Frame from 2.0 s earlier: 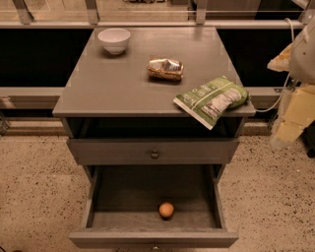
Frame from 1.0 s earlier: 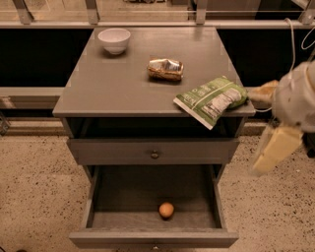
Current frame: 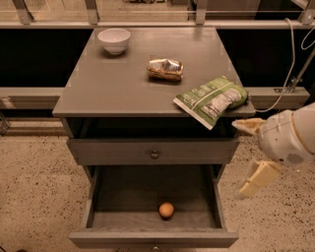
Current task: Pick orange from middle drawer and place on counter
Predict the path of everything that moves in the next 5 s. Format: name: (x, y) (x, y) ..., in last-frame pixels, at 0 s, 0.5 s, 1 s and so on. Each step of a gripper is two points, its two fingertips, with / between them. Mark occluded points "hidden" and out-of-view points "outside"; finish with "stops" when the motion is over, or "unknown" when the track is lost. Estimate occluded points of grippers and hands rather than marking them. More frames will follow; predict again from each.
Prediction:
robot gripper: (233, 124)/(238, 196) (220, 146)/(214, 210) (214, 152)/(206, 213) (205, 161)/(198, 219) (193, 176)/(185, 228) (187, 180)/(180, 226) (178, 186)/(174, 218) (173, 190)/(169, 217) (171, 193)/(168, 220) (168, 197)/(165, 221) (165, 197)/(162, 215)

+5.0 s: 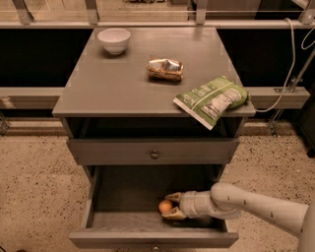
orange: (165, 207) (164, 203) (163, 195) (170, 178) (173, 164) (162, 161) (131, 150) (105, 143) (81, 136) (73, 123) (76, 110)
robot gripper: (165, 197)/(162, 215) (164, 193)/(160, 211) (163, 185)/(159, 203) (168, 167)/(166, 188) (170, 153)/(171, 176) (158, 149)/(161, 173) (125, 137)/(130, 163) (98, 130)/(104, 157) (74, 123)/(81, 150) (66, 110)/(71, 137) (72, 98)/(73, 123)

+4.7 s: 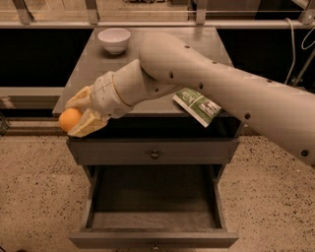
orange: (71, 120) (78, 105) (82, 96) (85, 91) (90, 86) (96, 83) (102, 79) (108, 79) (116, 82) (120, 85) (122, 87)
robot gripper: (65, 107)/(69, 134) (75, 93)/(75, 117) (80, 85)/(79, 107) (83, 80)/(81, 101) (90, 76)/(86, 96) (98, 73)/(91, 92) (104, 70)/(95, 87) (110, 71)/(102, 87) (118, 73)/(109, 90) (122, 76)/(114, 93) (129, 73)/(114, 100)

